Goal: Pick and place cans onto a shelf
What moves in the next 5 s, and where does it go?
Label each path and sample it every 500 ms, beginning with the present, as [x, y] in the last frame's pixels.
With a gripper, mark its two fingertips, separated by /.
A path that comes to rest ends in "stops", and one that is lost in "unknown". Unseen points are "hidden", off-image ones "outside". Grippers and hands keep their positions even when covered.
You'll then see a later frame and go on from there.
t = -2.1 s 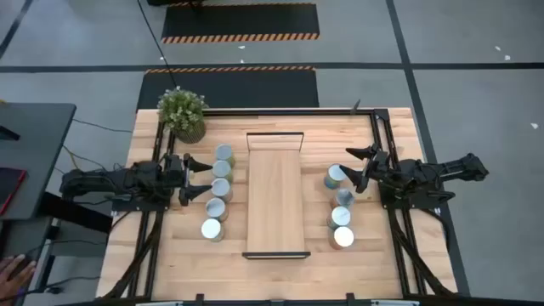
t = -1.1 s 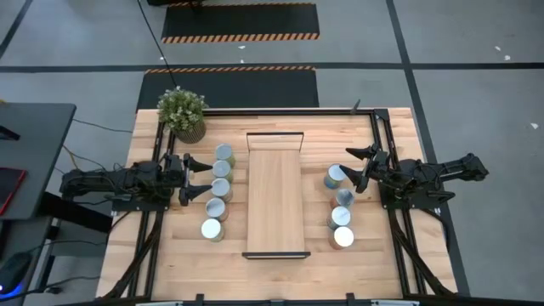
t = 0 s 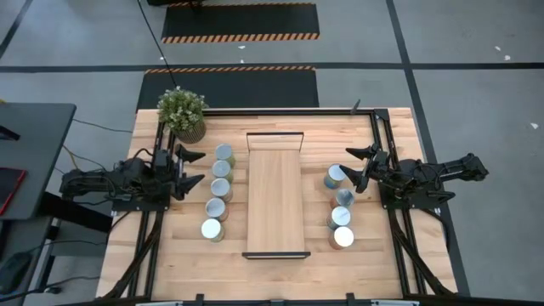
green can with silver lid: [212, 230] [212, 230] [212, 230] [212, 230] [212, 230] [212, 230] [212, 230] [214, 230] [215, 230] [222, 223] [239, 206]
robot's left gripper: [206, 154]/[205, 175] [204, 147]/[208, 165] [218, 180]/[211, 199] [222, 189]/[220, 208] [208, 207]/[216, 224] [183, 234]/[197, 250] [193, 227]/[204, 245] [205, 222]/[216, 241] [209, 222]/[220, 240] [212, 232]/[221, 248] [236, 197]/[245, 215]

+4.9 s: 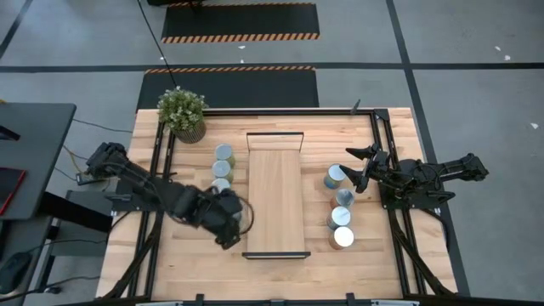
green can with silver lid: [232, 214] [268, 174] [285, 158] [287, 160] [287, 161] [287, 161] [287, 161] [287, 162] hidden hidden hidden
robot's left gripper: [231, 208]/[240, 226] [261, 164]/[269, 180] [278, 150]/[285, 166] [286, 154]/[291, 170] [287, 150]/[292, 168] [283, 149]/[294, 163] [286, 149]/[296, 164] [287, 140]/[296, 157] [281, 148]/[276, 168] [282, 153]/[277, 166] [281, 155]/[278, 162]

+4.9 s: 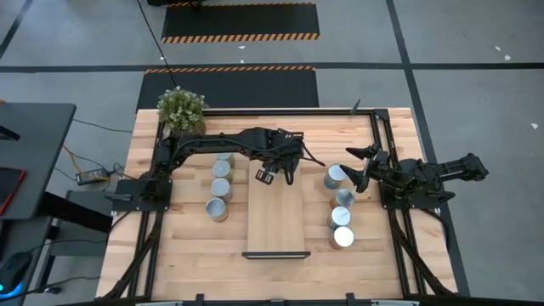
robot's left gripper: [281, 155]/[278, 162] [280, 156]/[278, 161] [280, 160]/[279, 162] [281, 161]/[281, 161] [285, 162]/[284, 165] [278, 154]/[276, 165] [271, 149]/[271, 158] [275, 150]/[275, 159] [257, 176]/[257, 186] [246, 197]/[246, 208] [227, 204]/[230, 214]

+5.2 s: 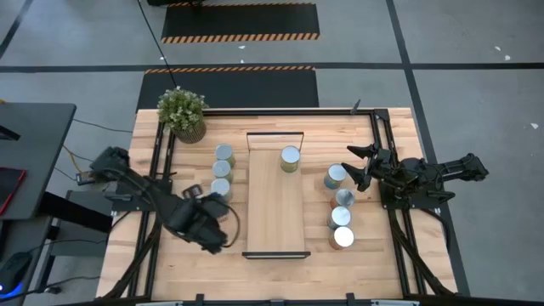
tan can with silver lid: [217, 210] [217, 210] [218, 210] [220, 211] [222, 213] [227, 212] [237, 207] [265, 206] [293, 205] hidden hidden
robot's left gripper: [211, 208]/[215, 218] [192, 213]/[204, 223] [205, 208]/[220, 219] [215, 208]/[229, 220] [224, 203]/[237, 216] [225, 205]/[236, 217] [235, 197]/[247, 212] [271, 193]/[280, 208] [292, 201]/[297, 218] [290, 204]/[295, 226] [285, 193]/[289, 217]

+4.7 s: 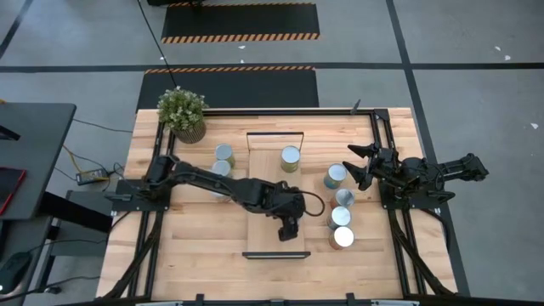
gray can with silver lid: [222, 190] hidden [222, 190] [222, 190] [222, 190] [223, 190] [225, 191] [233, 190] [250, 171] [261, 165] [263, 164]
robot's left gripper: [293, 203]/[298, 226] [279, 193]/[284, 217] [251, 192]/[260, 215] [213, 194]/[229, 211] [204, 201]/[224, 208] [214, 189]/[232, 196] [218, 185]/[234, 193] [226, 190]/[240, 200] [243, 164]/[255, 177] [261, 156]/[266, 170] [262, 154]/[264, 172]

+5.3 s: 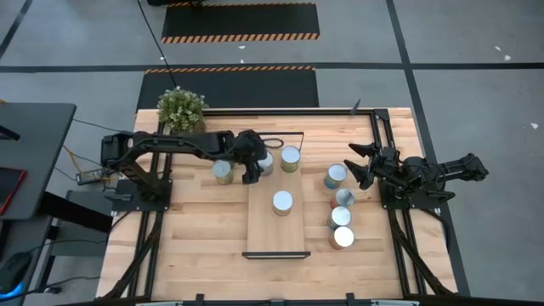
green can with silver lid: [223, 173] [223, 173] [223, 173] hidden [223, 173] [223, 172] [224, 172] [230, 173] [247, 176] [264, 179] [264, 178]
robot's left gripper: [261, 150]/[263, 171] [257, 146]/[258, 167] [250, 135]/[255, 155] [230, 150]/[241, 169] [206, 171]/[221, 187] [206, 177]/[221, 190] [215, 165]/[230, 178] [220, 169]/[230, 179] [243, 168]/[251, 182] [260, 169]/[265, 185] [260, 170]/[265, 186]

